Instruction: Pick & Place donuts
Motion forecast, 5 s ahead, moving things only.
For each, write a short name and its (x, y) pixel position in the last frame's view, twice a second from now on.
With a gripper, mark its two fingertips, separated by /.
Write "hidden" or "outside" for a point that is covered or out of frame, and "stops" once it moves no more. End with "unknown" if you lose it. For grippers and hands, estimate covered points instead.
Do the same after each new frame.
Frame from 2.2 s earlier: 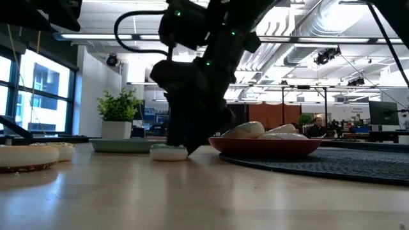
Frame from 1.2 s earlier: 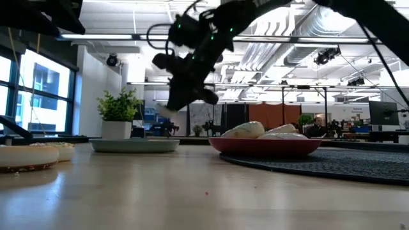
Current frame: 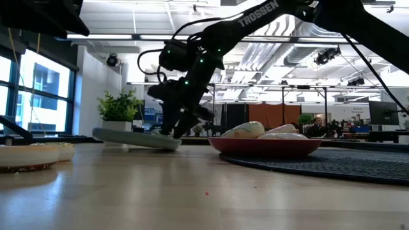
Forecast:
white donut with teal icing: (161, 135) (158, 134) (157, 142) stops
robot's left gripper: (88, 34)/(69, 36) (96, 39)/(83, 44) (122, 79)/(121, 80) (73, 48)/(73, 48) outside outside outside (40, 68)/(20, 70) (74, 85)/(42, 81) (80, 119)/(67, 112) (63, 141)/(49, 134)
robot's right gripper: (165, 137)/(174, 140) (161, 132)/(172, 135) (160, 131)/(170, 135) (150, 87)/(158, 96) (96, 96)/(112, 109) (78, 121)/(97, 133) (41, 56)/(63, 80) (160, 42)/(174, 52) (275, 45)/(285, 51) (273, 49)/(280, 58) (264, 54)/(271, 61)

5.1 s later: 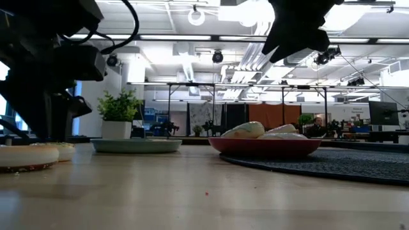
pale yellow donut: (52, 152) (57, 153) (107, 109) (125, 127) (138, 135) (139, 135) (139, 137) (139, 137) (138, 138) (135, 139) (140, 112)
robot's left gripper: (60, 143)/(45, 138) (67, 157)/(56, 153) (113, 107)/(113, 107) (126, 126)/(126, 126) (141, 132)/(141, 132) (141, 129)/(139, 129) (137, 126)/(135, 127) (147, 124)/(142, 127) (142, 130)/(138, 132) (136, 140)/(133, 141) (148, 107)/(148, 107)
robot's right gripper: (264, 55)/(271, 62) (267, 58)/(273, 64) (270, 60)/(276, 66) (268, 62)/(274, 67) (267, 61)/(274, 67) (266, 61)/(274, 66) (267, 61)/(274, 66) (267, 61)/(274, 67) (266, 63)/(274, 68) stops

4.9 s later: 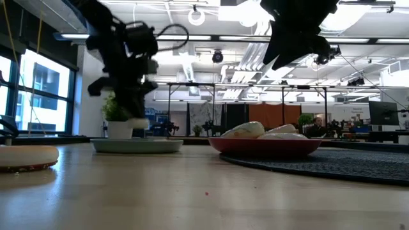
pale yellow donut: (137, 123) (152, 66) (167, 18) hidden hidden hidden hidden hidden hidden hidden (177, 33)
robot's left gripper: (142, 121)/(141, 121) (156, 63)/(156, 63) outside outside outside outside outside outside outside outside outside
robot's right gripper: (265, 65)/(273, 70) (228, 29)/(233, 43) outside/(198, 19) outside outside outside outside outside outside outside (176, 28)/(177, 29)

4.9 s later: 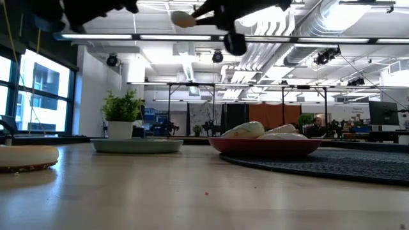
pale yellow donut: (183, 19) (150, 87) (141, 128) (141, 135) (142, 138) (144, 141) stops
robot's left gripper: outside outside outside outside outside outside outside (105, 37)/(101, 36) (58, 48)/(47, 44) outside outside
robot's right gripper: (187, 20)/(187, 21) (153, 84)/(153, 86) (145, 123)/(146, 124) (141, 130)/(144, 133) (143, 134)/(153, 142) (145, 105)/(155, 115) (161, 76)/(169, 85) (170, 71)/(177, 80) (186, 58)/(192, 66) (160, 52)/(162, 64) (107, 30)/(117, 54)

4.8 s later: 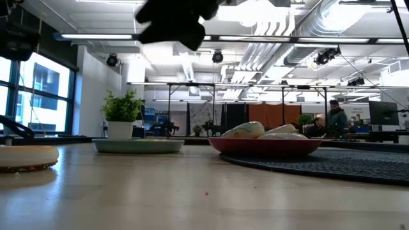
chocolate sprinkled donut: (21, 158) (21, 158) (47, 158) (79, 157) (77, 157) (71, 158) (79, 152) (88, 143) (86, 144) (92, 145) (100, 144)
robot's left gripper: outside outside outside (77, 148)/(48, 154) (85, 148)/(58, 153) (71, 133)/(39, 139) (57, 164)/(16, 172) (102, 157)/(75, 164) (103, 157)/(76, 164) (111, 155)/(87, 161) (108, 157)/(84, 163)
robot's right gripper: (140, 27)/(142, 43) (47, 31)/(70, 68) (39, 35)/(70, 77) (97, 98)/(113, 111) (109, 130)/(118, 131) (113, 134)/(119, 133) (111, 133)/(118, 132) (100, 128)/(114, 130) (99, 131)/(112, 135) (102, 133)/(115, 139) (115, 142)/(115, 142)

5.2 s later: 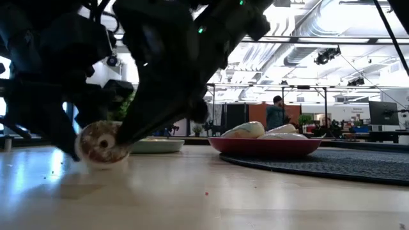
chocolate sprinkled donut: (104, 144) (131, 82) (150, 116) (146, 134) (147, 136) stops
green sprinkled donut: (109, 151) (109, 151) (109, 151) (109, 151) (109, 151) (109, 151) (109, 151) (109, 151) (109, 151) (108, 145) (106, 134)
robot's left gripper: (105, 151)/(81, 157) (79, 64)/(61, 64) (91, 12)/(80, 10) (94, 19)/(85, 19) (92, 26)/(83, 26) (83, 86)/(69, 86) (104, 105)/(94, 103) (102, 131)/(96, 125) (104, 137)/(101, 125) (117, 154)/(116, 145) (116, 143)/(116, 143)
robot's right gripper: (121, 140)/(121, 140) (142, 82)/(142, 82) (157, 114)/(157, 114) (151, 125)/(153, 127) (148, 121)/(154, 126) (155, 88)/(164, 101) (181, 87)/(193, 95) (240, 68)/(249, 70) (232, 67)/(241, 68) stops

